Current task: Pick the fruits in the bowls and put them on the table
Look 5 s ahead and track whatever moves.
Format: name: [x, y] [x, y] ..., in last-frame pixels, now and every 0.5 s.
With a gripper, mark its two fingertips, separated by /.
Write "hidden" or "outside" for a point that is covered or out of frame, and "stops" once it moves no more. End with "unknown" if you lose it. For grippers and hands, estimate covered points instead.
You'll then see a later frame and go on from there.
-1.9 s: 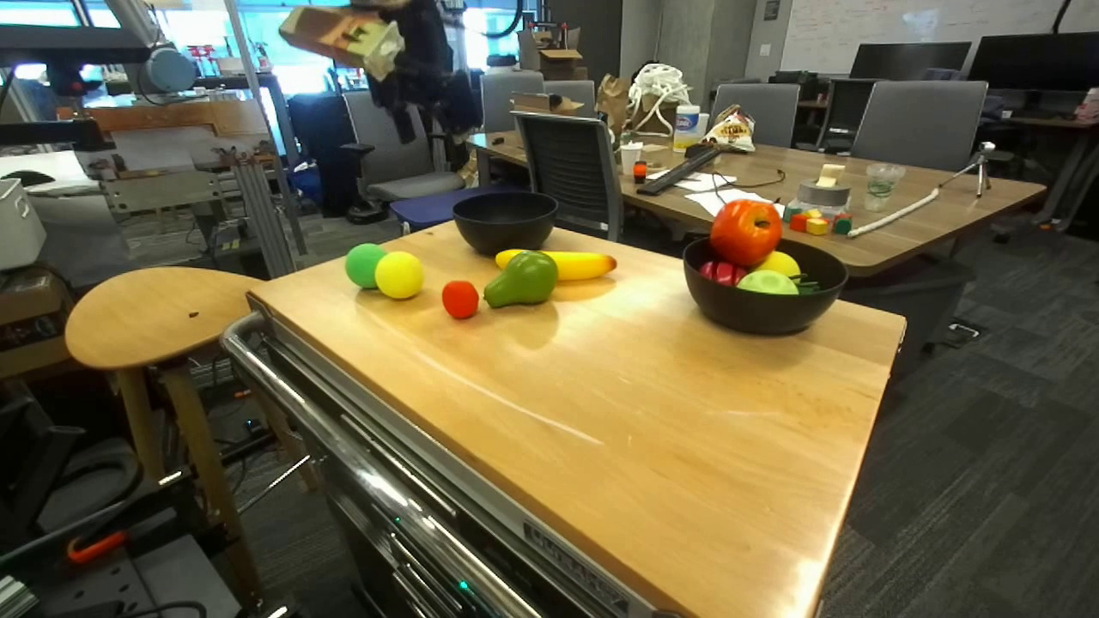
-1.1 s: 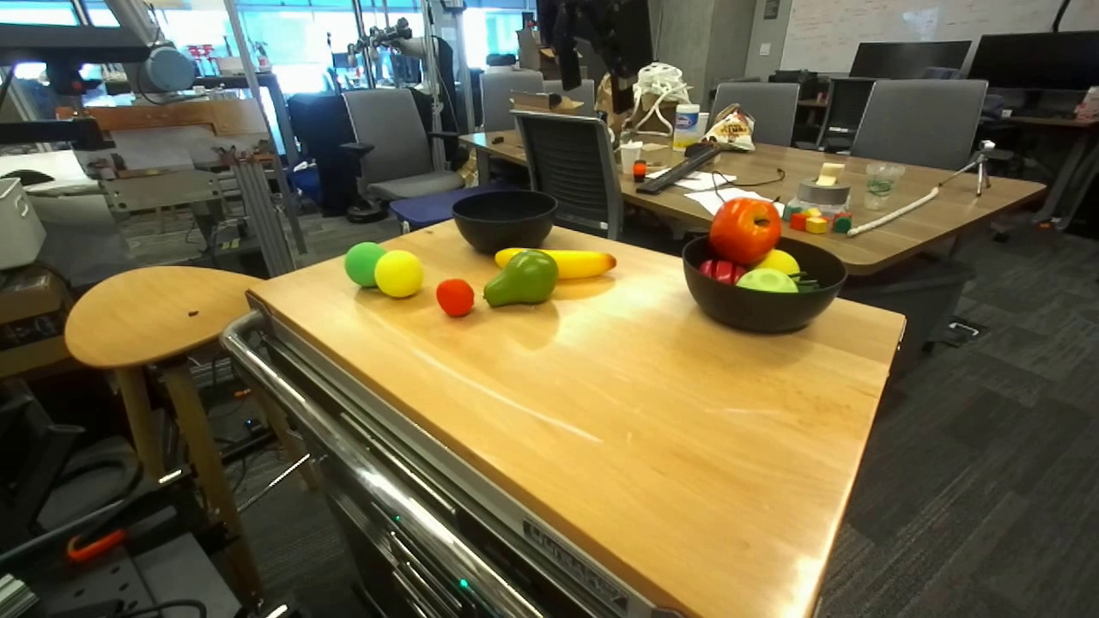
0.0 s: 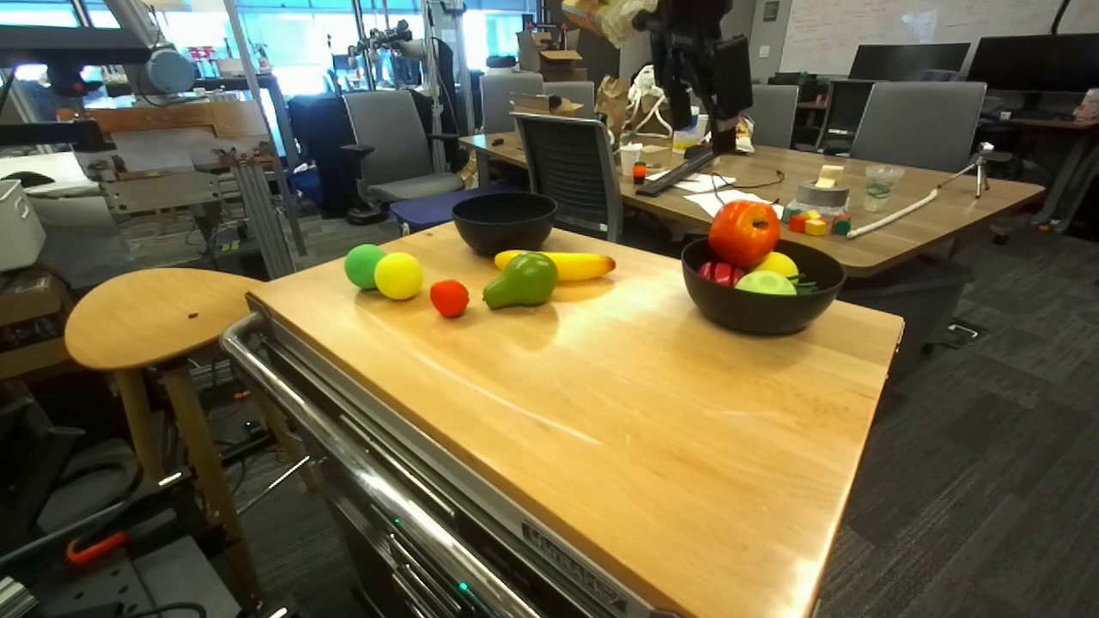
large red toy tomato: [745, 233] [745, 233] [746, 233] [756, 229] [732, 186] [674, 123] [612, 218] [603, 276] [628, 301] [622, 300] [619, 311]
gripper: [725, 151]/[685, 130] [761, 203]/[732, 176] [755, 240]/[737, 210] [758, 249]/[746, 221] [772, 184]/[752, 157] [687, 138]/[657, 110] [619, 248]/[597, 210] [601, 290]/[588, 247] [639, 209]/[623, 164] [715, 71]/[713, 30] [770, 119]/[784, 97]

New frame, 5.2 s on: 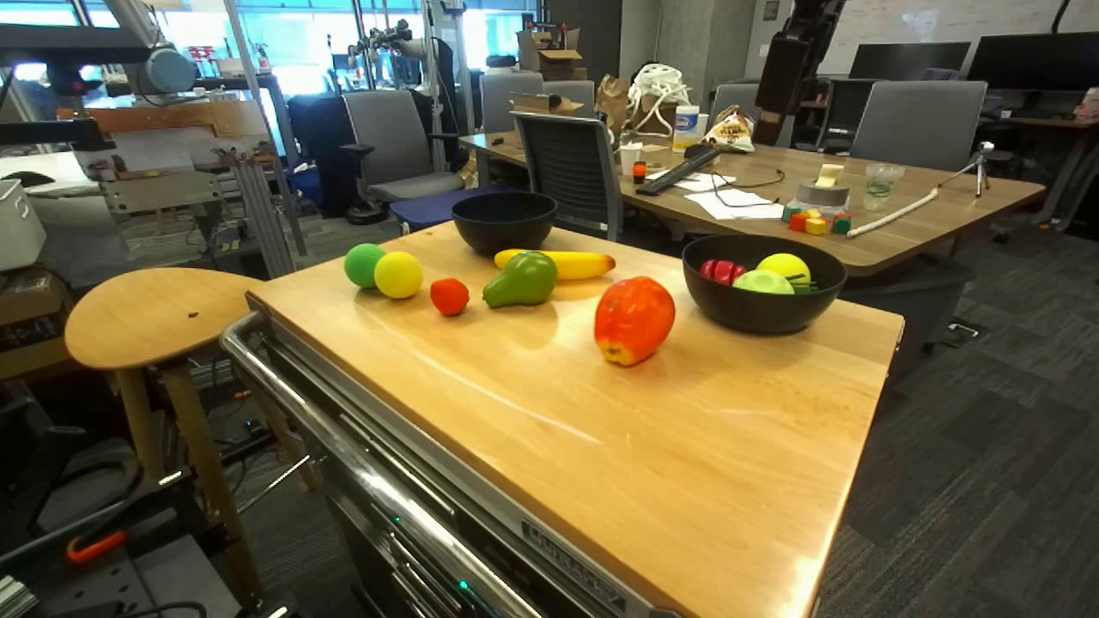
large red toy tomato: [634, 321] [601, 315] [609, 312] [619, 309] [615, 309] [623, 307] stops
yellow ball: [785, 276] [785, 276] [785, 276] [785, 276] [785, 276] [781, 276] [780, 276] [768, 272] [750, 268] [722, 270] [717, 270]
black bowl: [764, 285] [764, 285] [764, 285] [764, 285] [764, 285] [764, 285] [764, 285] [759, 283] [752, 282] [740, 282] [739, 283]
gripper: [768, 145]/[787, 118] [763, 198]/[788, 169] [782, 244]/[803, 218] [785, 268]/[803, 243] [785, 281]/[799, 257] [778, 287]/[788, 266] [774, 296]/[779, 281] [745, 304]/[753, 284] [717, 284]/[728, 261] [737, 294]/[750, 269] [754, 303]/[767, 276]

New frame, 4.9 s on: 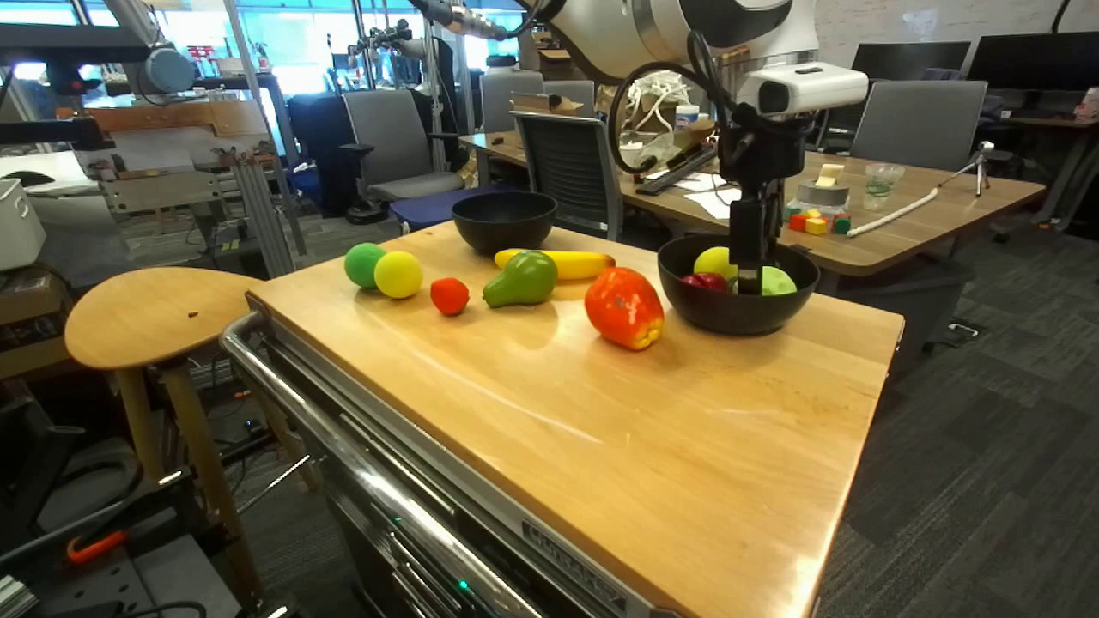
light green dimpled fruit: [764, 294] [766, 294] [765, 241] [760, 251] [754, 307] [747, 363] [739, 388] [737, 395] [746, 397] stops
gripper: [752, 301]/[766, 274] [762, 307]/[770, 286] [766, 262]/[769, 248] [772, 222]/[771, 211] [791, 361]/[789, 343] [749, 403]/[745, 376] [768, 301]/[732, 248] [727, 183]/[681, 145] [754, 197]/[720, 169] [784, 222]/[756, 200] [815, 252]/[764, 215]

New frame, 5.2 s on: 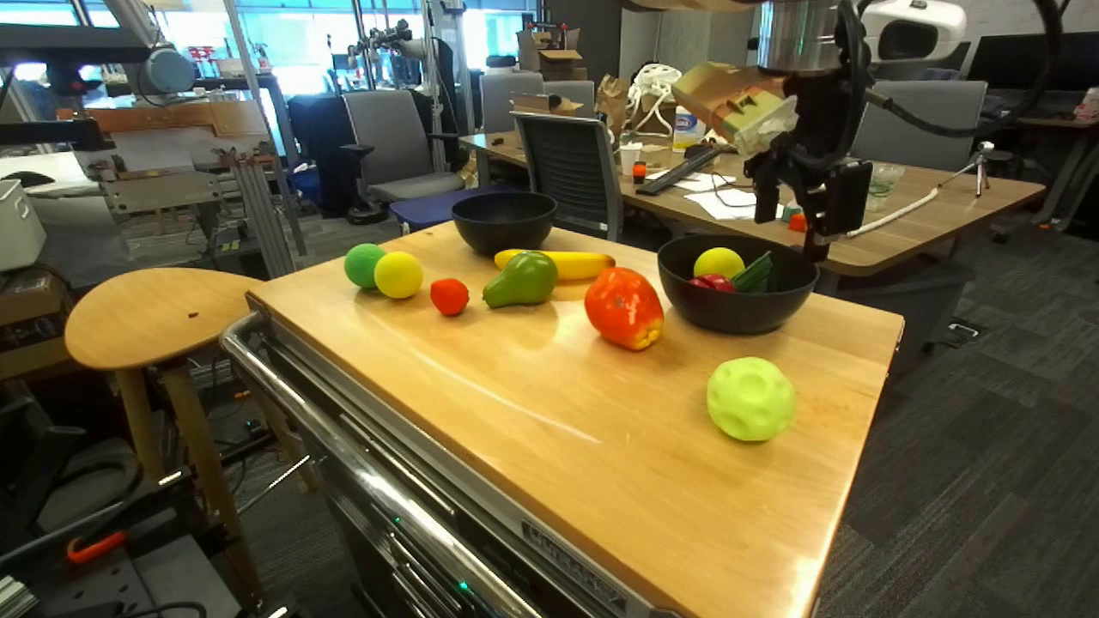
large red toy tomato: [625, 309] [625, 309] [625, 309] [625, 309] [625, 309] [625, 309] [630, 311] [642, 313] stops
red radish with green leaves: [728, 283] [728, 283] [729, 285] [732, 288] [747, 253] [647, 155] [597, 218] [586, 288] [592, 317] stops
yellow ball: [718, 271] [718, 271] [719, 271] [722, 269] [715, 259] [735, 286] [725, 270] [705, 274] [695, 276] stops
gripper: [813, 263]/[766, 226] [795, 282]/[756, 248] [778, 292]/[747, 261] [776, 288]/[770, 281] [758, 236]/[757, 235] [667, 115]/[666, 114] [614, 183]/[612, 182] [598, 291]/[595, 289] [605, 271]/[576, 254] [685, 100]/[619, 89] [744, 132]/[678, 113]

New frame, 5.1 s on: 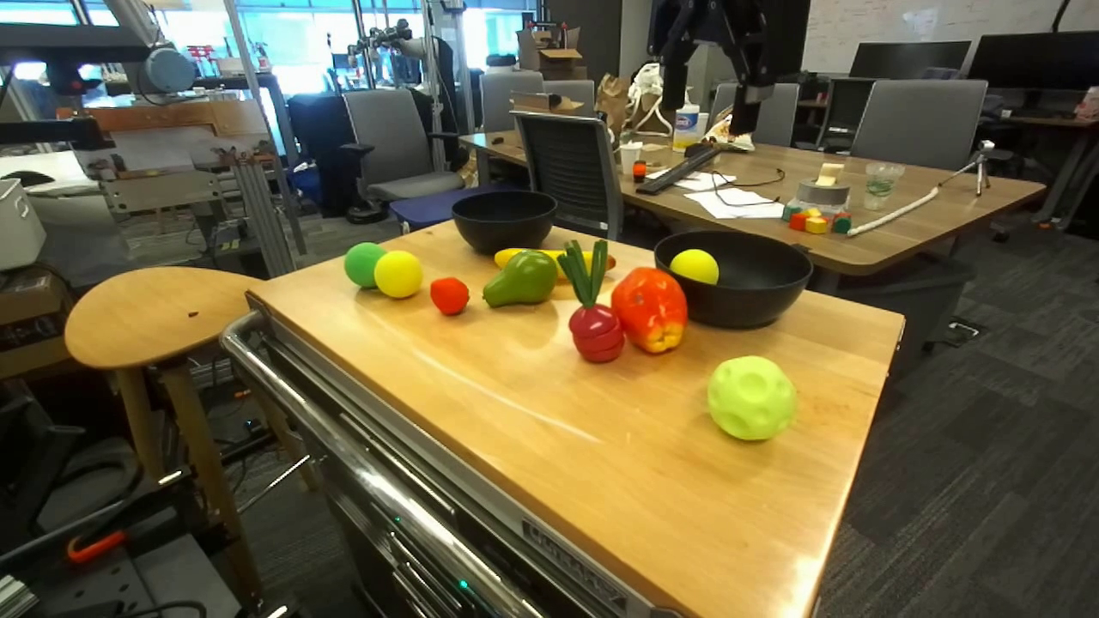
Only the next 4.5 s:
large red toy tomato: [649, 311] [649, 311] [649, 311] [649, 311] [649, 311] [649, 311] [649, 311] [656, 313] [670, 317] [683, 321]
red radish with green leaves: [594, 312] [594, 312] [594, 312] [594, 312] [594, 312] [594, 312] [594, 312] [590, 340] [583, 401] [575, 457]
yellow ball: [694, 273] [694, 273] [694, 273] [694, 273] [699, 276] [714, 270] [689, 232] [637, 230] [588, 281] [543, 330]
gripper: [743, 135]/[677, 115] [737, 199]/[681, 167] [741, 255]/[693, 221] [733, 276]/[688, 241] [728, 295]/[689, 262] [733, 293]/[709, 273] [727, 210]/[698, 195] [634, 269]/[602, 253] [578, 337]/[536, 319] [565, 267]/[497, 249]

